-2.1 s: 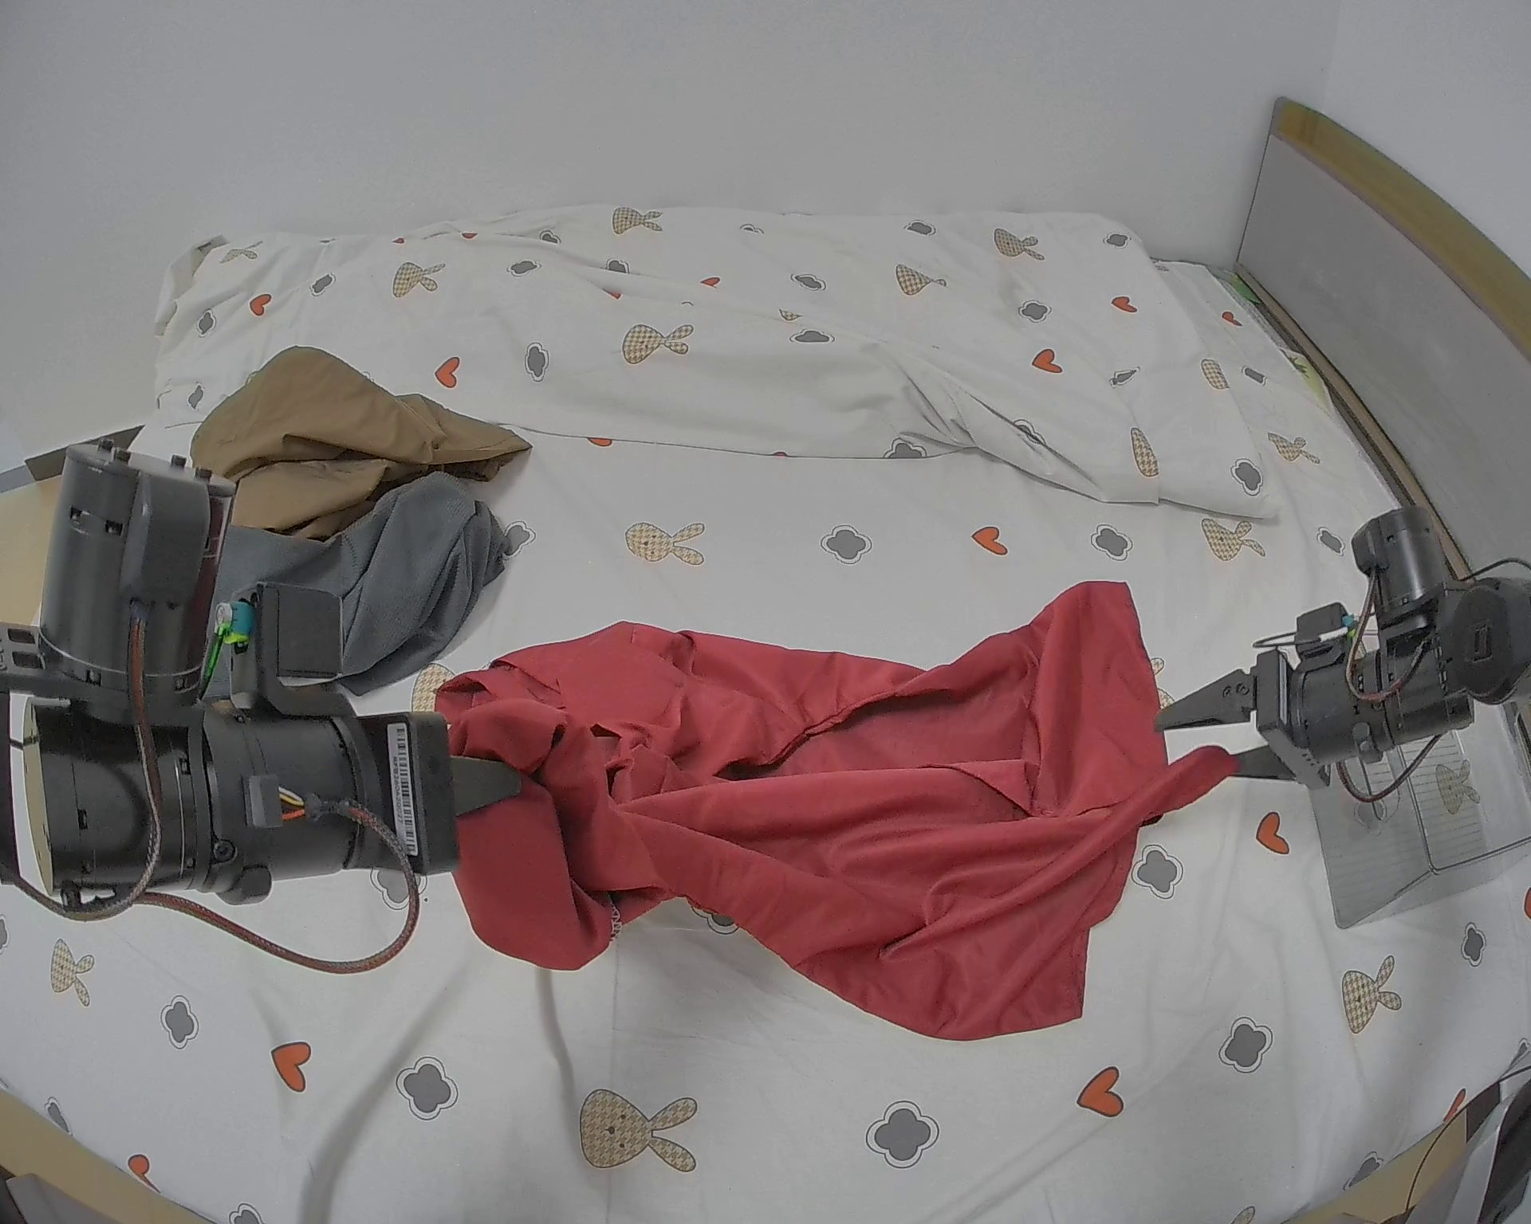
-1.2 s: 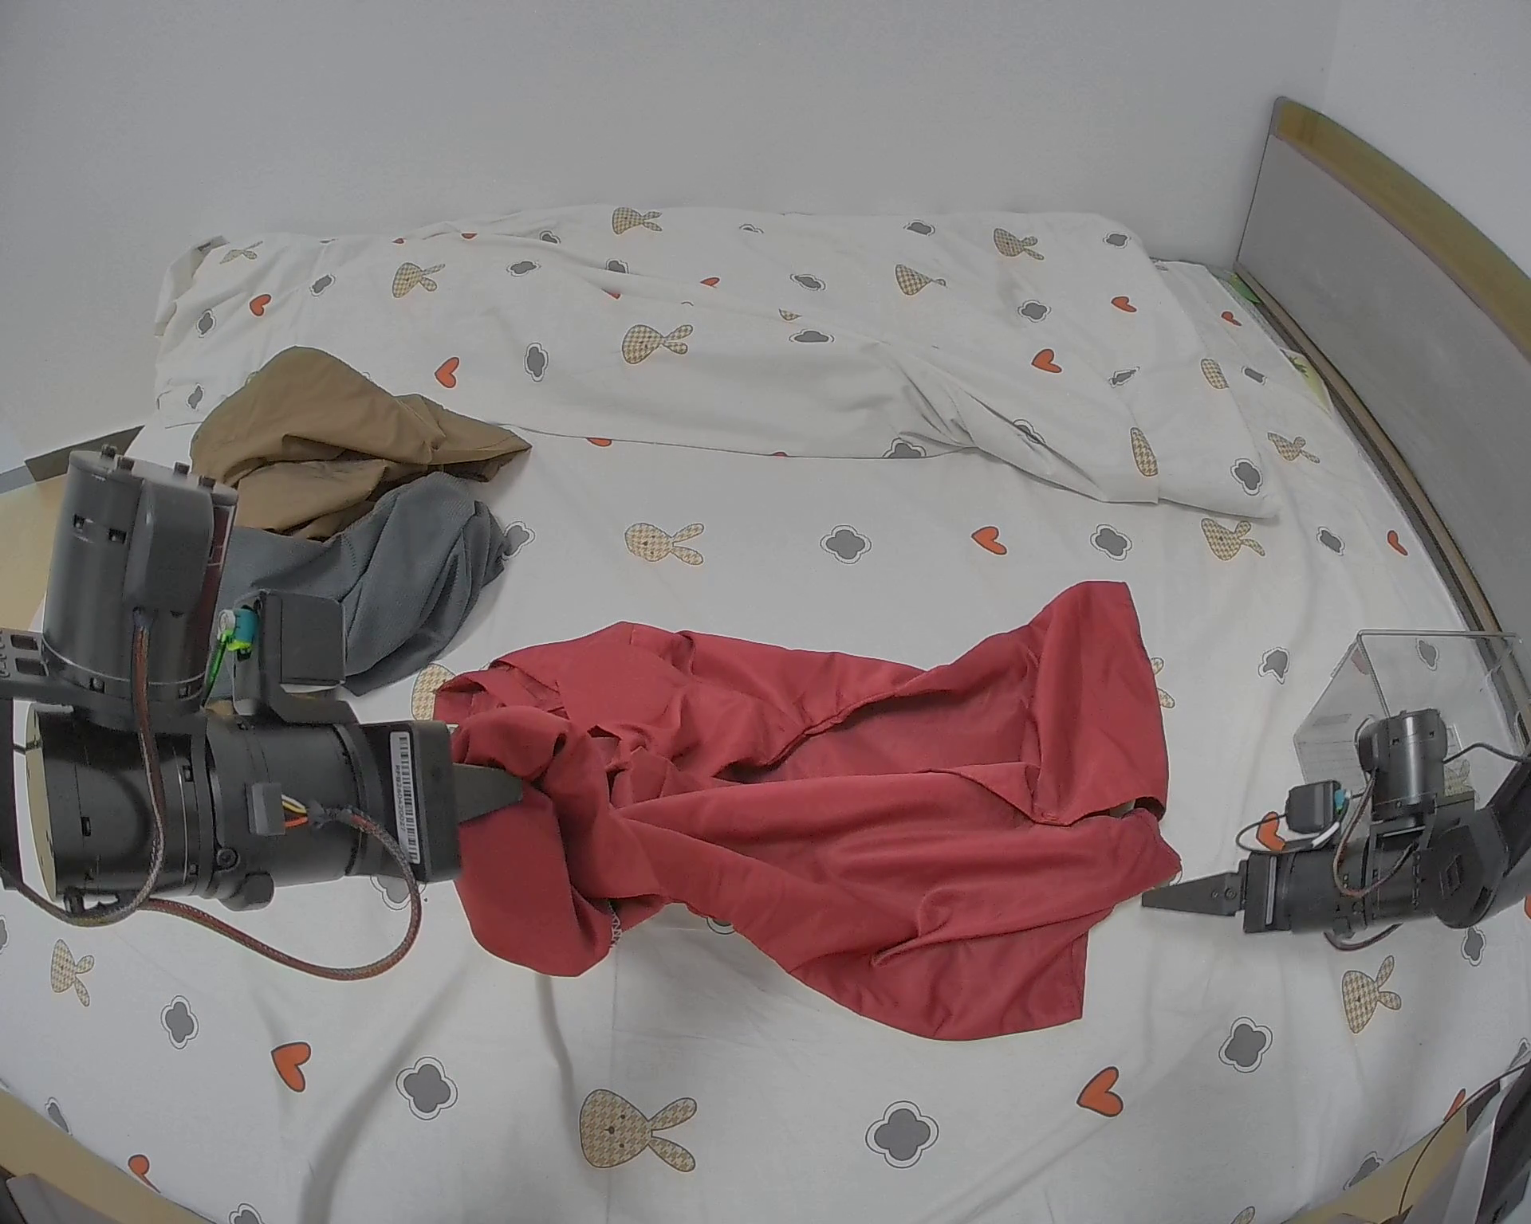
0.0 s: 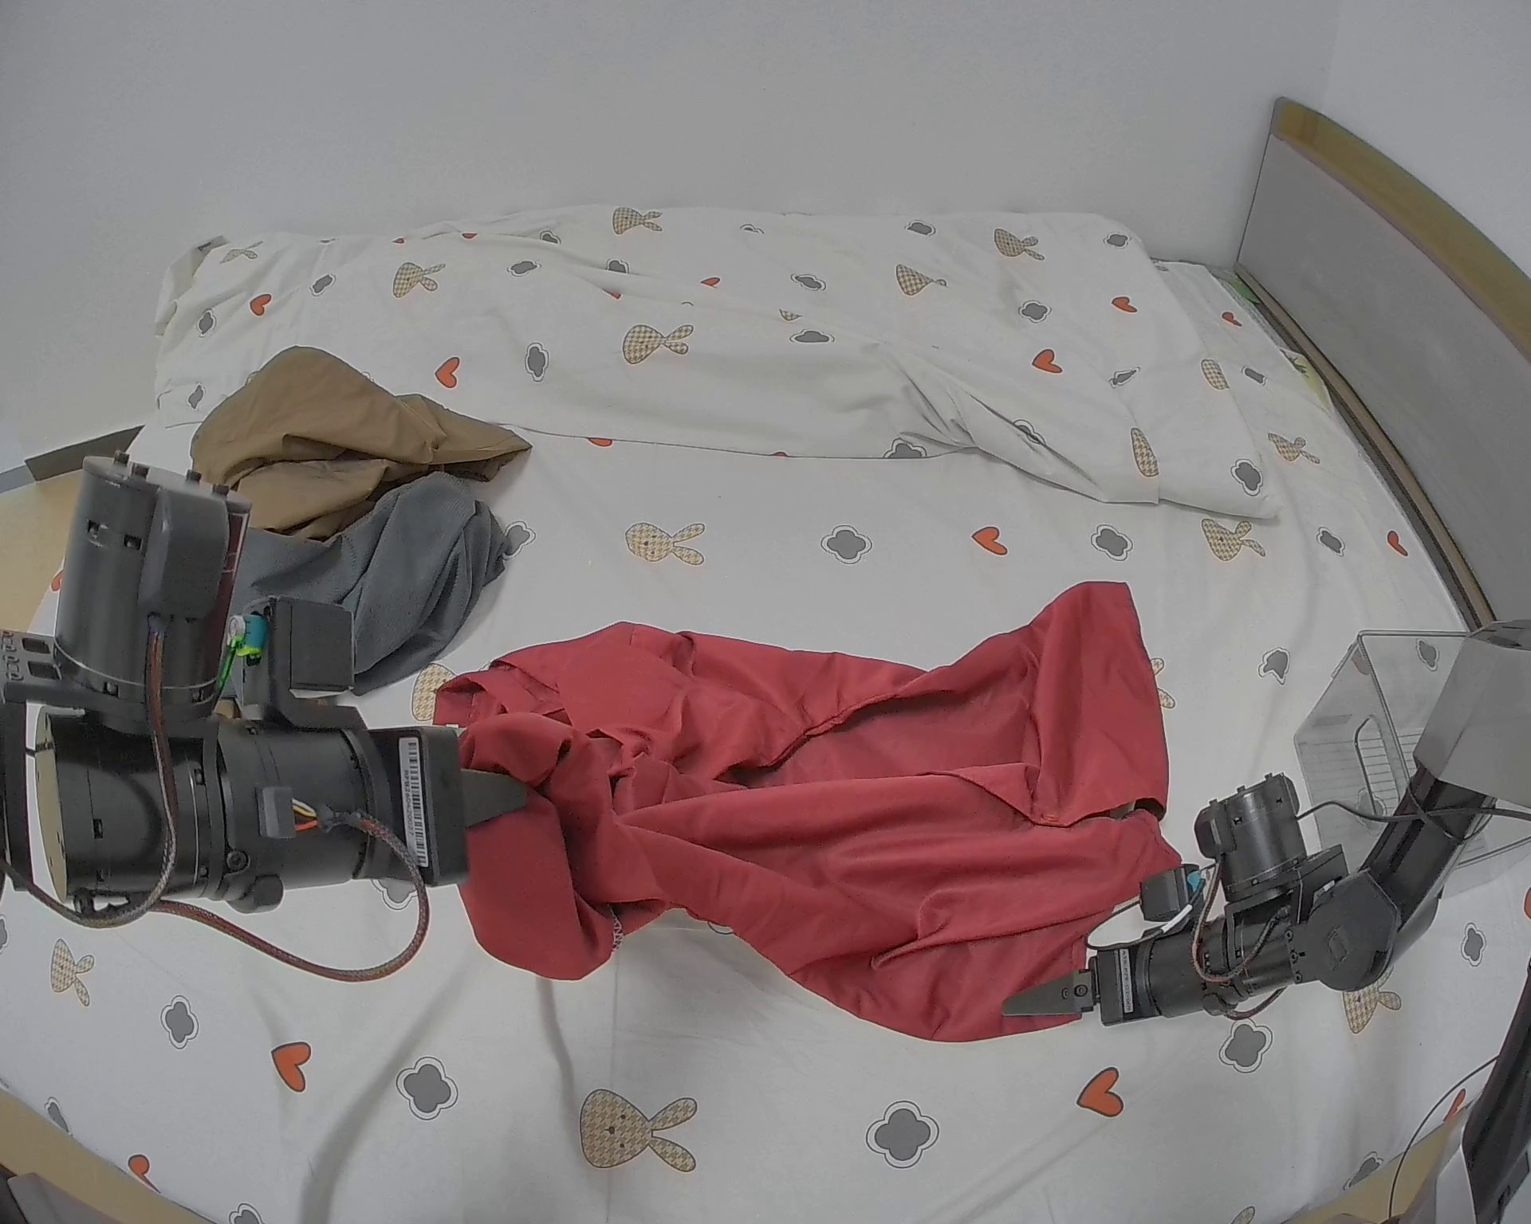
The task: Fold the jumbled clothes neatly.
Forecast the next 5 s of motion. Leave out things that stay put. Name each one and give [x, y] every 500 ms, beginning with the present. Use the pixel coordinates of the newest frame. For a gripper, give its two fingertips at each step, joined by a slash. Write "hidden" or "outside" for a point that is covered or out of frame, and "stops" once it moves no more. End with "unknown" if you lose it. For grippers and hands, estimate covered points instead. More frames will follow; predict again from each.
red button-up shirt: [828, 808] [828, 808] [827, 816] [826, 843] [826, 874] [827, 905] [826, 919] [825, 920] [825, 920] [818, 920] [811, 920]
robot's left gripper: [513, 780]/[525, 780] [514, 784]/[527, 784] [514, 789]/[526, 789] [481, 914]/[493, 915] [472, 1096]/[483, 1099] [465, 1173]/[475, 1177] [388, 1175]/[508, 1218] [416, 1059]/[529, 1099] [545, 1053]/[680, 1080] [482, 1146]/[607, 1186] [414, 1182]/outside
robot's right gripper: [1005, 996]/[1082, 990] [1032, 988]/[1043, 988] [1063, 985]/[1068, 985] [1223, 963]/[1227, 964] [1280, 998]/[1283, 998] [1284, 1043]/[1288, 1042] [1266, 1053]/[1330, 1046] [1268, 1015]/[1325, 1006] [1236, 917]/[1280, 946] [1206, 833]/[1238, 870] [1182, 802]/[1217, 843]

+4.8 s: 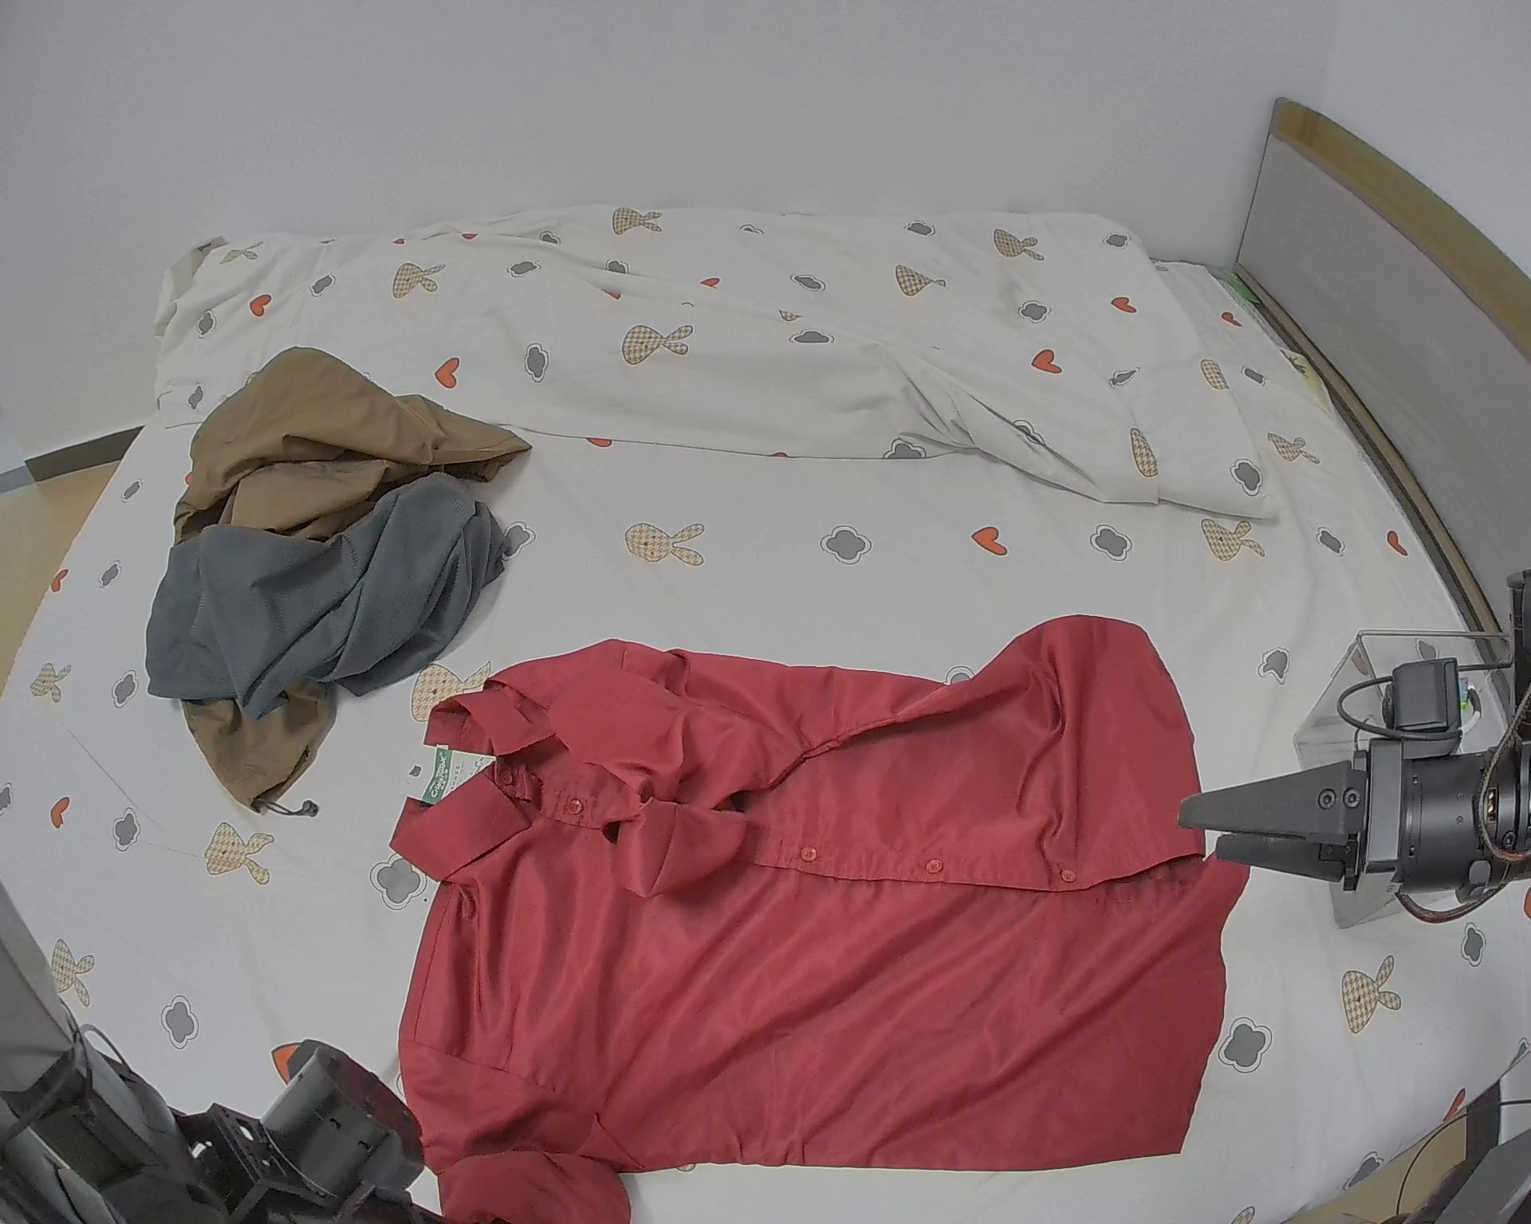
robot's left gripper: [415, 1200]/outside [460, 1132]/[583, 1182] [522, 1158]/[641, 1203] outside [492, 1098]/[604, 1148] [514, 865]/[620, 874] [499, 832]/[615, 868] [519, 886]/[636, 913] [462, 982]/[580, 1020] [459, 974]/[578, 1016] [459, 968]/[579, 1009]
robot's right gripper: [1192, 805]/[1224, 845] [1164, 807]/[1224, 848] [1133, 890]/[1210, 921] [1120, 864]/[1199, 899] [1103, 773]/[1181, 816] [1047, 754]/[1126, 795] [995, 758]/[1106, 773] [1027, 824]/[1135, 827] [1066, 1087]/[1173, 1006] [1110, 1189]/[1197, 1081] [1065, 1170]/[1156, 1073]

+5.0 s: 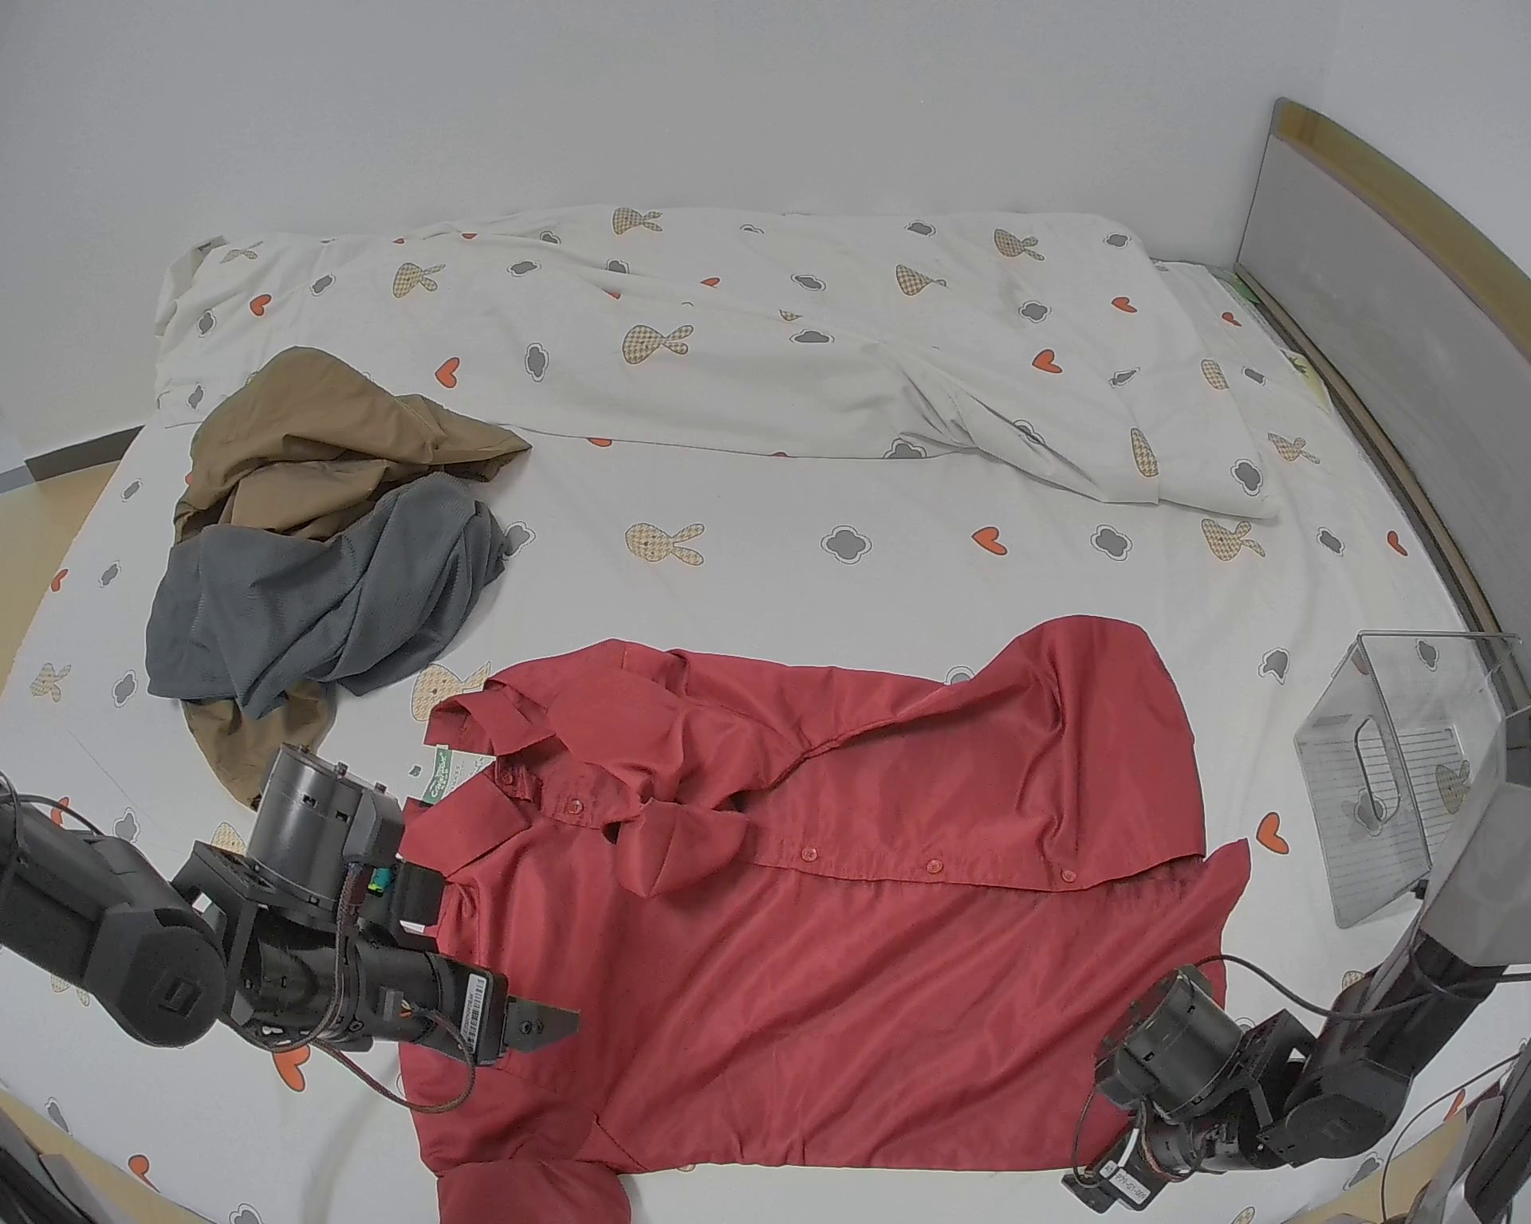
robot's left gripper: [459, 968]/[579, 1009] [459, 968]/[579, 1009] [459, 969]/[578, 1010] [459, 972]/[579, 1013] [460, 970]/[579, 1011] [461, 958]/[582, 999] [528, 891]/[667, 903] [604, 903]/[746, 929] [646, 923]/[775, 951] [673, 880]/[790, 902] [645, 735]/[751, 757]
robot's right gripper: [1065, 1170]/[1156, 1073] [1082, 1159]/[1162, 1080] [1157, 1138]/[1162, 1132] [1190, 1161]/[1194, 1155] [1148, 1205]/[1209, 1115] [1136, 1150]/[1223, 1038] [1120, 997]/[1211, 907] [1103, 916]/[1199, 884] [1094, 919]/[1191, 890] [1091, 924]/[1189, 895] [1080, 941]/[1179, 909]

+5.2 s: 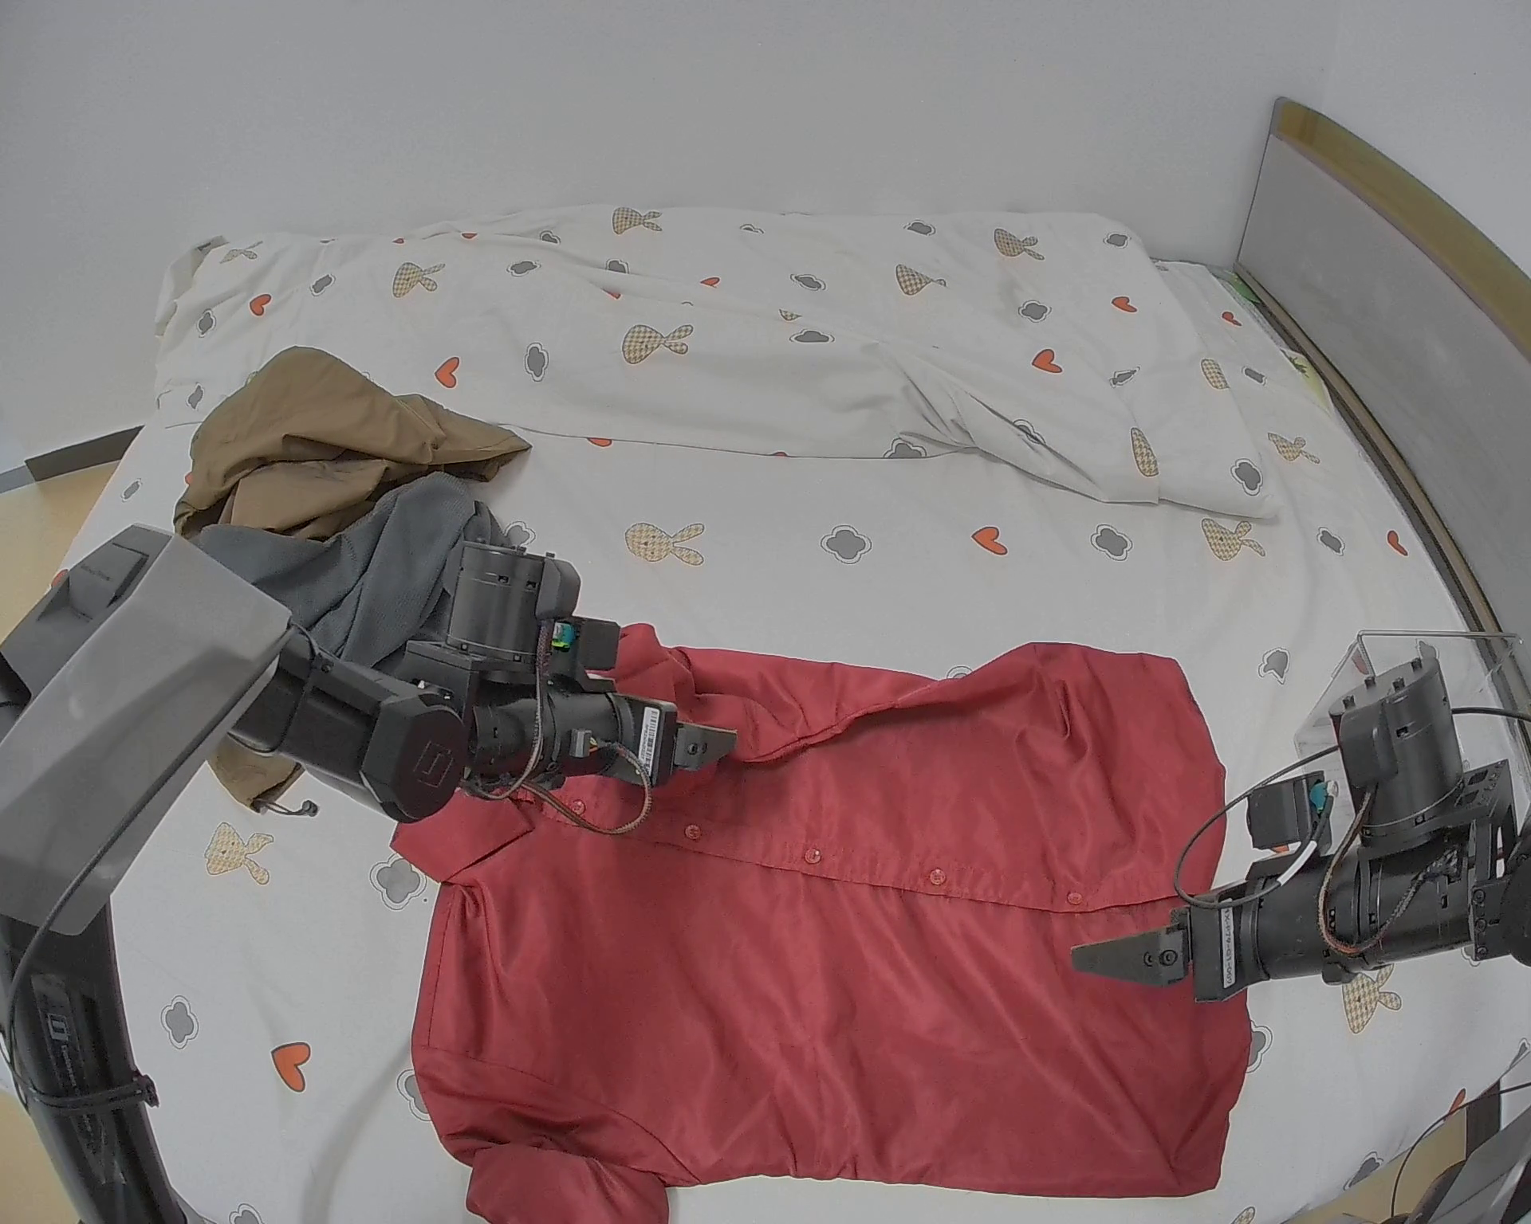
robot's left gripper: [629, 705]/[734, 731] [621, 707]/[726, 745] [610, 741]/[729, 789] [594, 792]/[711, 826] [614, 745]/[724, 770] [588, 586]/[692, 594] [574, 621]/[669, 628] [565, 563]/[665, 567] [557, 530]/[662, 536] [612, 728]/[684, 767] [621, 696]/[688, 739]

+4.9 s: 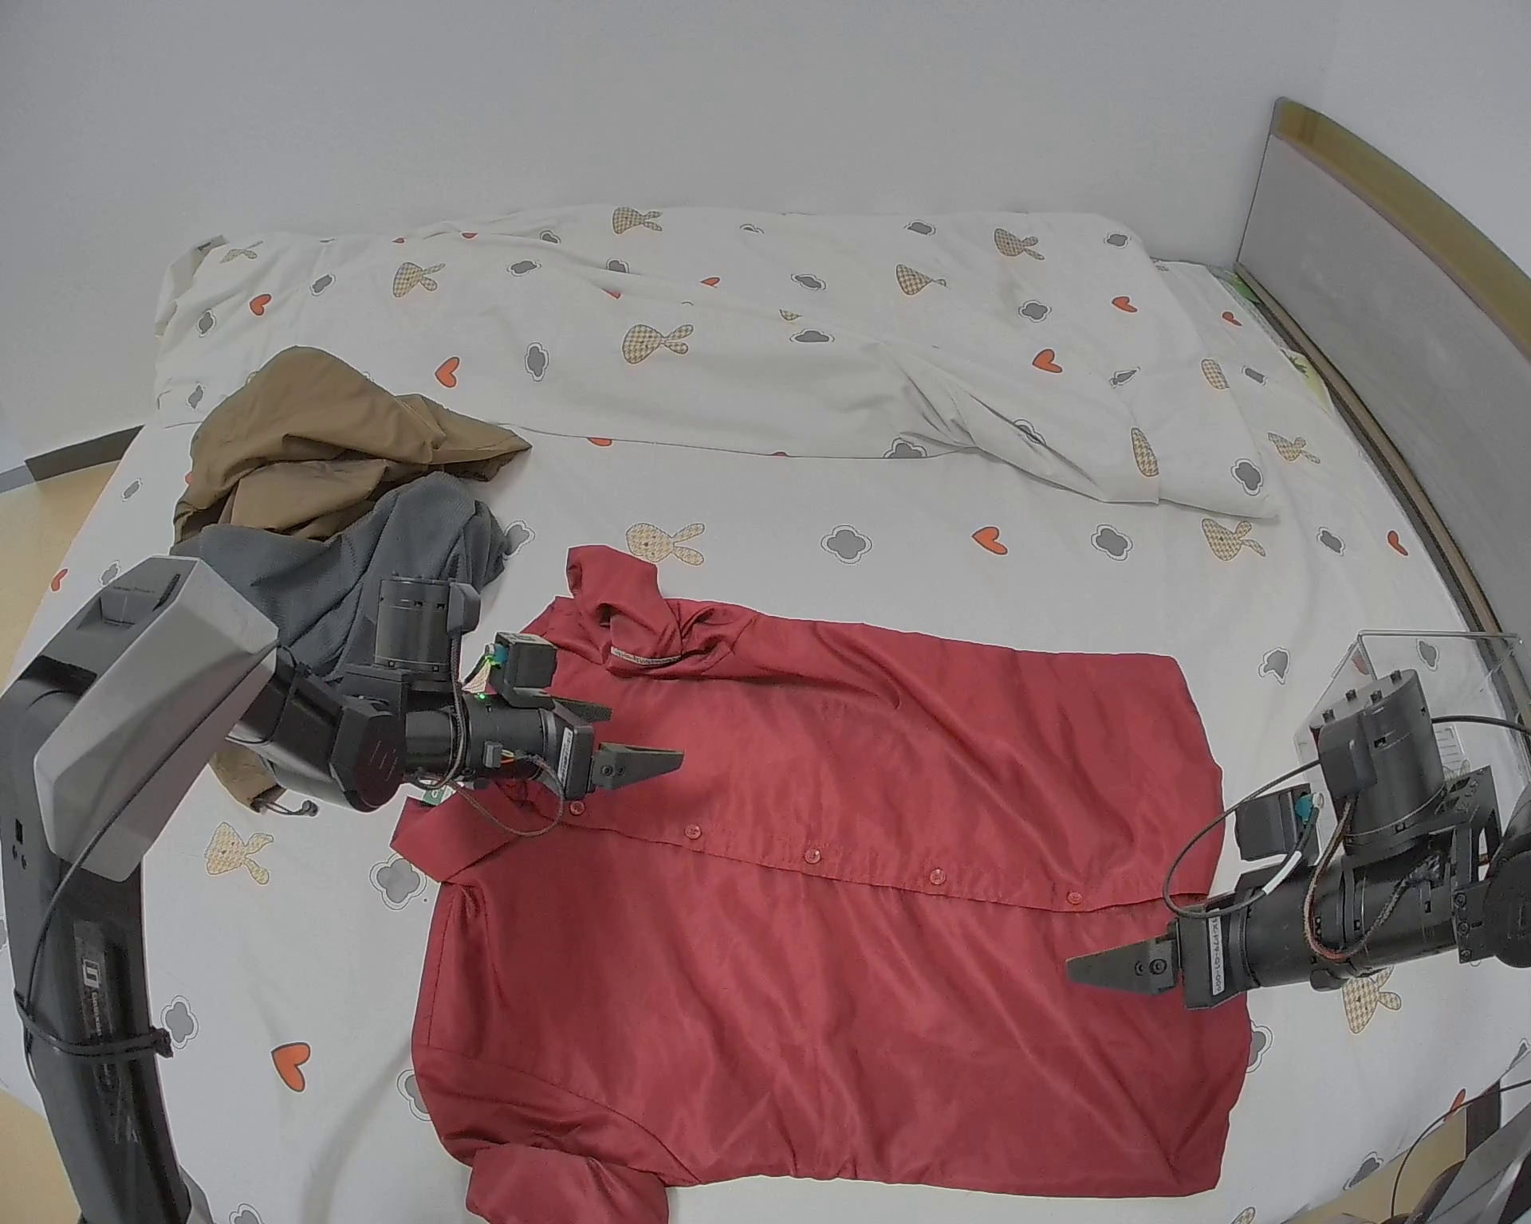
robot's left gripper: [616, 707]/[683, 751] [647, 638]/[715, 680] [644, 584]/[714, 616] [648, 610]/[717, 637] [655, 589]/[725, 613] [649, 545]/[716, 590] [572, 664]/[636, 694] [372, 740]/[327, 752] [337, 772]/[278, 803] [344, 781]/[282, 818] [352, 791]/[289, 831]
robot's right gripper: [1071, 958]/[1172, 927] [1072, 959]/[1172, 928] [1073, 960]/[1174, 929] [1074, 961]/[1174, 930] [1076, 961]/[1175, 929] [1078, 960]/[1178, 929] [1076, 833]/[1165, 833] [1066, 670]/[1136, 687] [1100, 652]/[1178, 657] [1109, 661]/[1187, 664] [1087, 677]/[1151, 698]

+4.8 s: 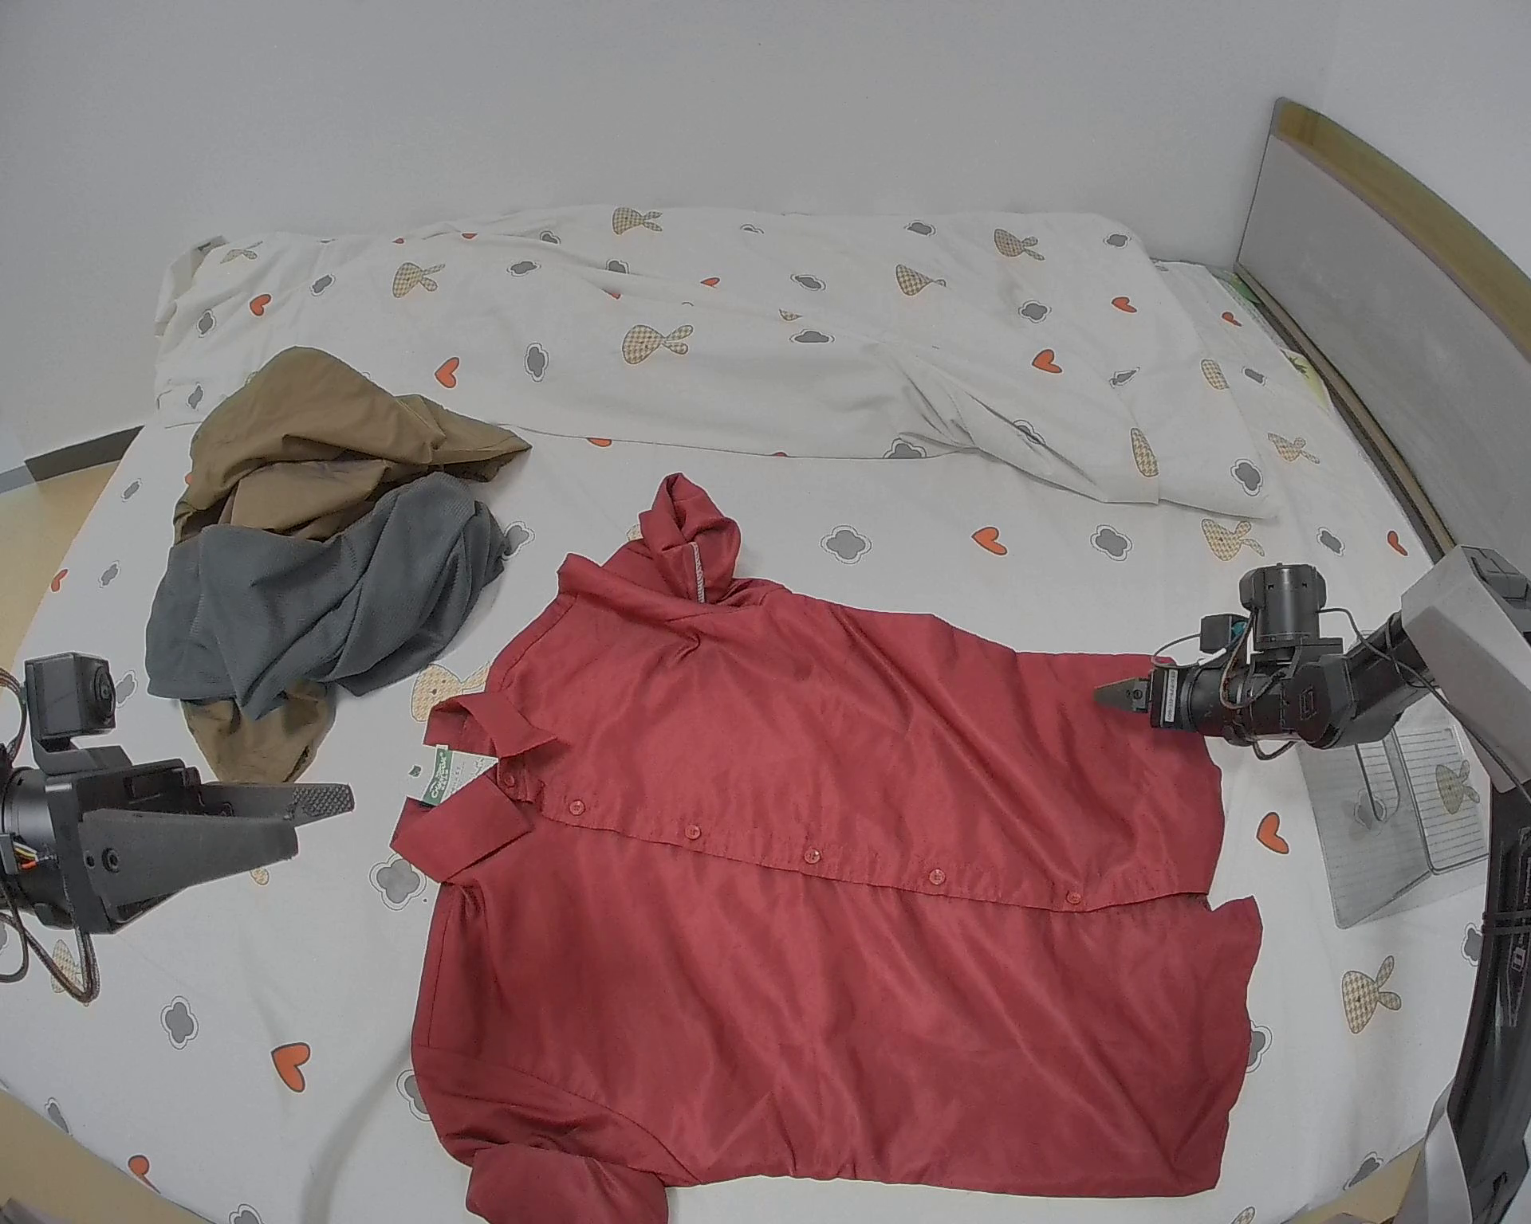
robot's left gripper: [348, 786]/[285, 825] [356, 797]/[292, 839] [361, 805]/[297, 848] [366, 808]/[305, 863] [373, 818]/[313, 874] [374, 817]/[316, 871] [381, 811]/[330, 854] [421, 805]/[489, 850] [448, 912]/[562, 1046] [465, 1076]/[532, 1217] [486, 1132]/outside
robot's right gripper: [1094, 688]/[1164, 697] [1093, 673]/[1145, 691] [1133, 664]/[1137, 665] [1171, 643]/[1175, 644] [1162, 642]/[1180, 644] [1156, 602]/[1235, 615] [1164, 658]/[1249, 664] [1129, 928]/[1226, 868] [1145, 1071]/[1252, 968] [1146, 1103]/[1253, 992] [1143, 1103]/[1249, 994]

